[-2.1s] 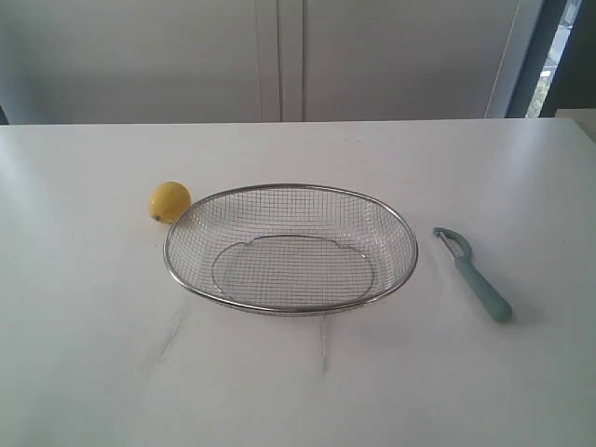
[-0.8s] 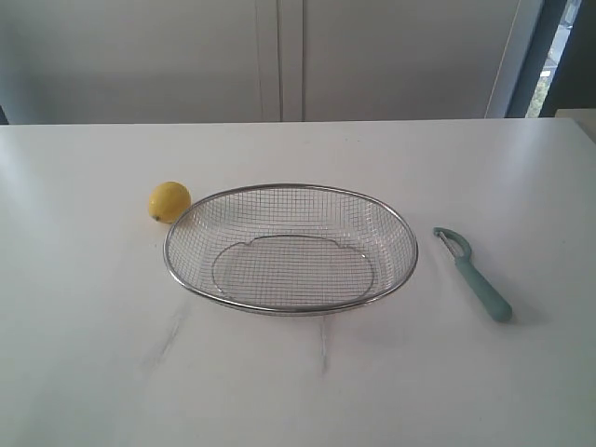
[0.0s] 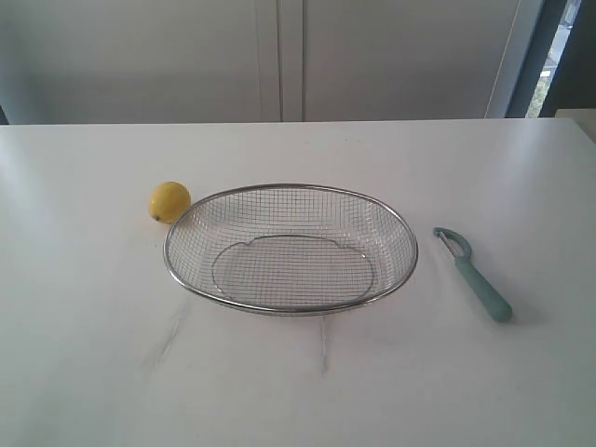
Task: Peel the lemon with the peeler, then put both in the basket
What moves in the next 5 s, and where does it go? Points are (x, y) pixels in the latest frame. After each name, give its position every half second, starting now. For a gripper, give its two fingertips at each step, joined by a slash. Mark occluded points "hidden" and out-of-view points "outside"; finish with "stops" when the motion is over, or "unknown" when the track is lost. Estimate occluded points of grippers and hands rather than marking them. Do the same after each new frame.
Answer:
robot's right gripper: outside outside outside outside outside outside outside outside outside (575, 132)/(575, 132) (555, 171)/(555, 171)

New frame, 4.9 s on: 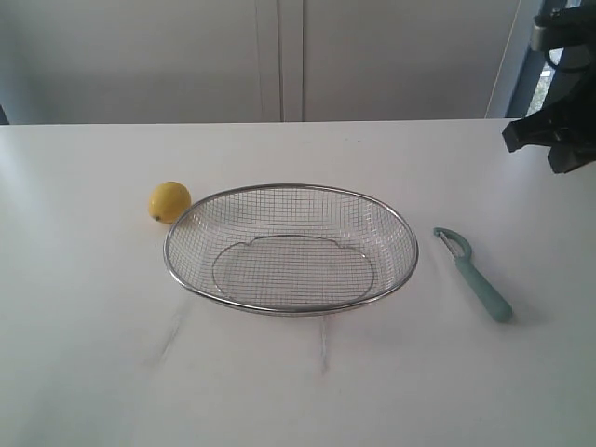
robot's right gripper: (558, 167)/(558, 167) (544, 193)/(544, 193) (525, 220)/(525, 220) (491, 258)/(491, 258) (491, 272)/(491, 272) (476, 289)/(499, 280) (466, 277)/(494, 266) (465, 284)/(493, 272) (464, 292)/(491, 280) (463, 303)/(490, 291) (467, 300)/(486, 293)

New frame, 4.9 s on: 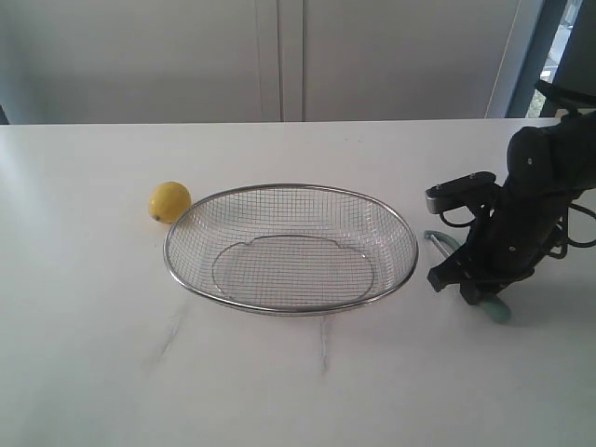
teal-handled peeler: (469, 277) (472, 277) (485, 253) (499, 225) (519, 189) (542, 147) stops
robot's right gripper: (467, 300)/(486, 293) (470, 301)/(489, 294) (482, 277)/(502, 270) (494, 254)/(517, 247) (512, 215)/(538, 209) (532, 182)/(561, 175) stops

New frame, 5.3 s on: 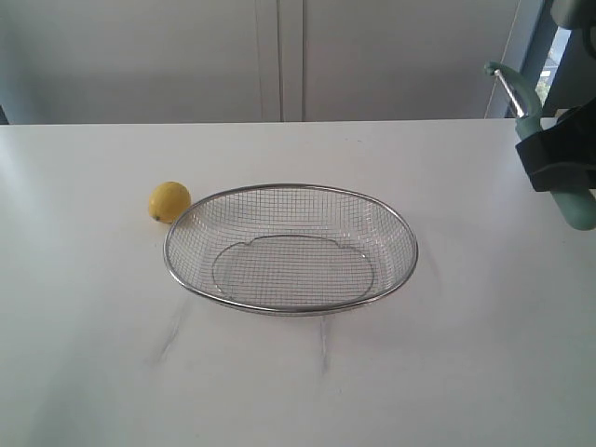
robot's left gripper: outside outside outside outside outside outside outside (11, 232)/(15, 233) (86, 199)/(89, 200) (160, 154)/(162, 155) (162, 146)/(175, 148)

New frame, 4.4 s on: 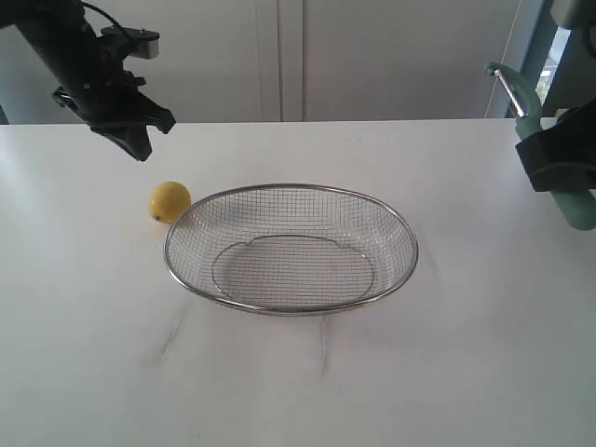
yellow lemon: (170, 202) (170, 202) (170, 202) (170, 202) (170, 202) (170, 202) (169, 202) (169, 202) (159, 196) (135, 176) (121, 148)
robot's left gripper: (145, 157)/(148, 157) (167, 147)/(170, 147) (146, 140)/(193, 147) (152, 173)/(197, 180) (154, 193)/(200, 199) (154, 196)/(200, 201) (155, 208)/(201, 213) (159, 207)/(197, 211) (145, 206)/(184, 215) (122, 183)/(163, 193) (110, 145)/(155, 155)

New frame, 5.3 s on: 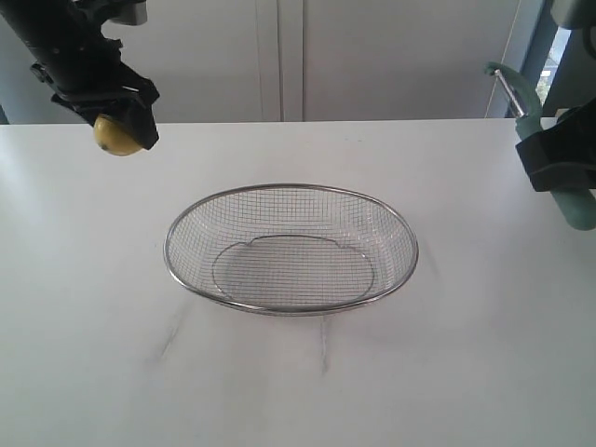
yellow lemon: (120, 130) (119, 165) (85, 168) (64, 155) (67, 116) (78, 114) (107, 161) (118, 163) (120, 163) (125, 157) (152, 162)
teal-handled peeler: (542, 146) (542, 146) (542, 146) (542, 146) (540, 122) (523, 73) (470, 125) (369, 196) (309, 204) (257, 247) (224, 232)
robot's left gripper: (111, 135)/(156, 143) (123, 177)/(159, 185) (68, 152)/(106, 178) (64, 156)/(105, 187) (60, 92)/(111, 114) (76, 107)/(119, 143) (116, 151)/(150, 188) (119, 152)/(153, 187) (119, 153)/(153, 189) (123, 148)/(158, 182) (160, 153)/(190, 193)
robot's right gripper: (533, 181)/(562, 175) (533, 181)/(562, 175) (533, 181)/(562, 175) (533, 181)/(562, 175) (530, 166)/(559, 160) (513, 95)/(543, 91) (453, 162)/(478, 162) (362, 232)/(384, 227) (303, 240)/(322, 231) (255, 283)/(274, 277) (215, 262)/(234, 259)

